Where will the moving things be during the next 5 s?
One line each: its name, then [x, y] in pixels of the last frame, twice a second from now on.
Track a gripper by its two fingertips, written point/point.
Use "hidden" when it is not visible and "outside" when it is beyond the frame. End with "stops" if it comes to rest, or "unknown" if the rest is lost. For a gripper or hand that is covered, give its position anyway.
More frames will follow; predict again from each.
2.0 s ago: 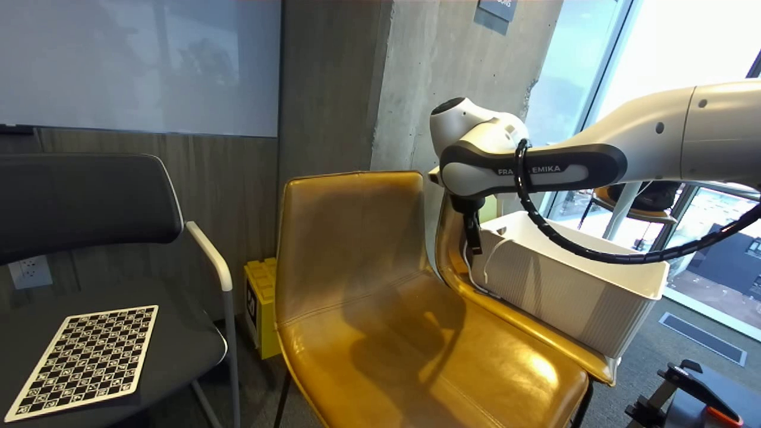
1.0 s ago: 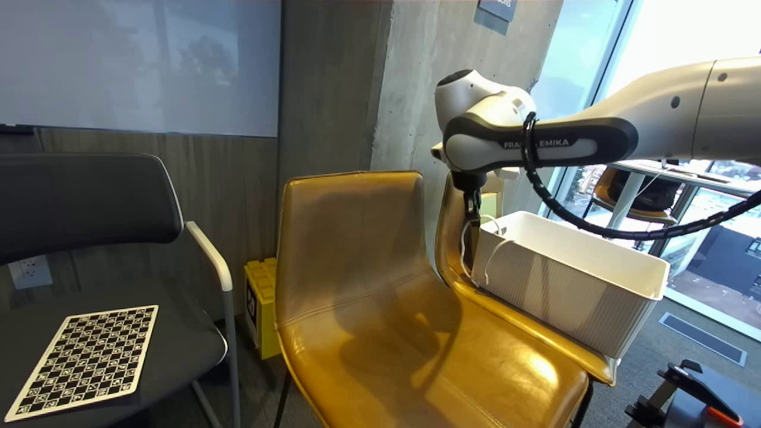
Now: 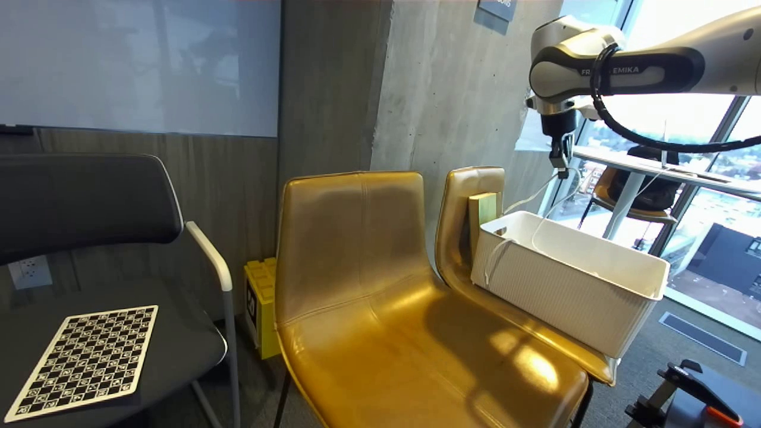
white cable: [531, 219] [550, 232] [548, 242] [543, 251] stops
gripper: [566, 177]/[566, 178] [597, 191]/[597, 192] [603, 207]/[603, 208] [586, 209]/[584, 216] [531, 183]/[531, 197] [482, 171]/[491, 187] [468, 175]/[480, 192] [486, 187]/[500, 202] [488, 200]/[502, 215] [483, 208]/[497, 224] [486, 219]/[504, 234]

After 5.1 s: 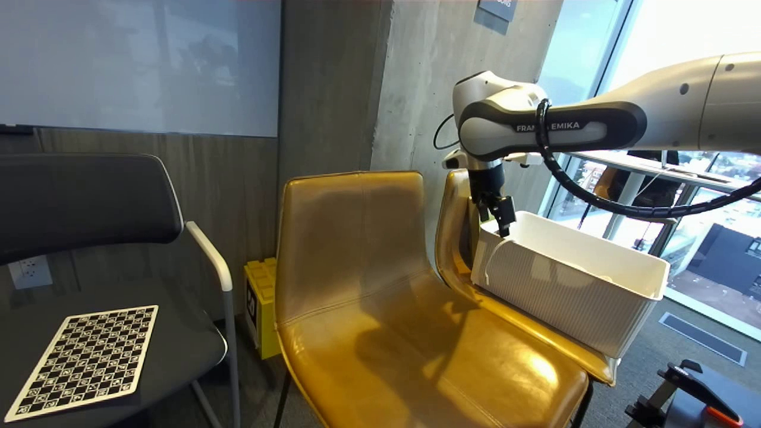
white cable: [541, 256] [541, 256] [546, 258] [545, 255] [546, 253] [556, 255] [570, 262] [578, 266] stops
gripper: [486, 220]/[505, 235] [492, 228]/[512, 242] [495, 232]/[512, 243] [503, 238]/[507, 241] [507, 242]/[508, 243] [522, 251]/[523, 251] [546, 264]/[548, 266] [546, 263]/[554, 274] [535, 229]/[540, 241] [543, 193]/[543, 201] [563, 156]/[560, 158]

